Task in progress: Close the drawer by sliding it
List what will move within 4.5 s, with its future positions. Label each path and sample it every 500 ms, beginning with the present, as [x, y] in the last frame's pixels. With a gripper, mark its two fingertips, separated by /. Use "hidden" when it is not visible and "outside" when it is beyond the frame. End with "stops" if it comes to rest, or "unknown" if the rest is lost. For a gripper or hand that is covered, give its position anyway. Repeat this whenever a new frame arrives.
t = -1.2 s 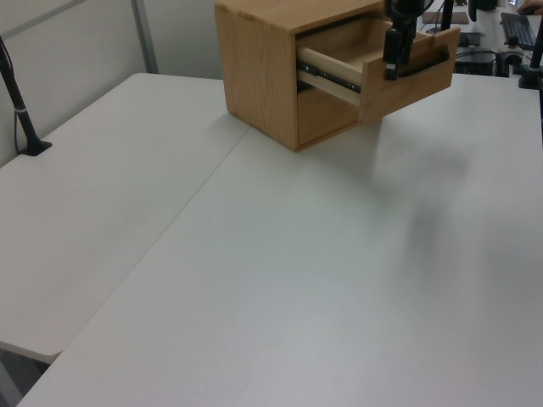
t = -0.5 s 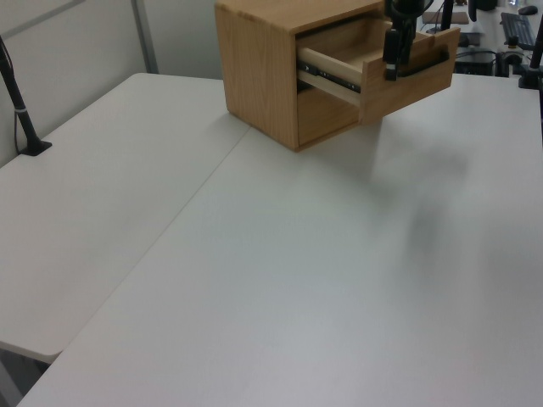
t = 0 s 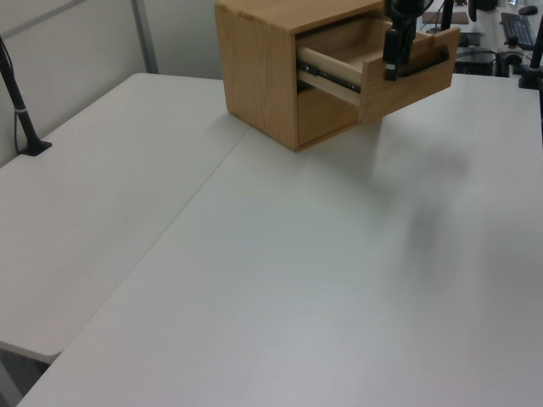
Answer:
wooden drawer with black handle: [378, 64] [378, 64] [378, 64] [378, 64] [378, 64] [369, 61] [347, 53] [326, 45] [320, 43] [320, 43]
gripper: [403, 64]/[392, 80] [402, 64]/[393, 79] [414, 56]/[411, 71] [440, 53]/[436, 63] [439, 75]/[436, 77] [422, 68]/[420, 70] [393, 61]/[391, 62] [362, 57]/[360, 58] [353, 55]/[351, 56] [377, 43]/[368, 47]

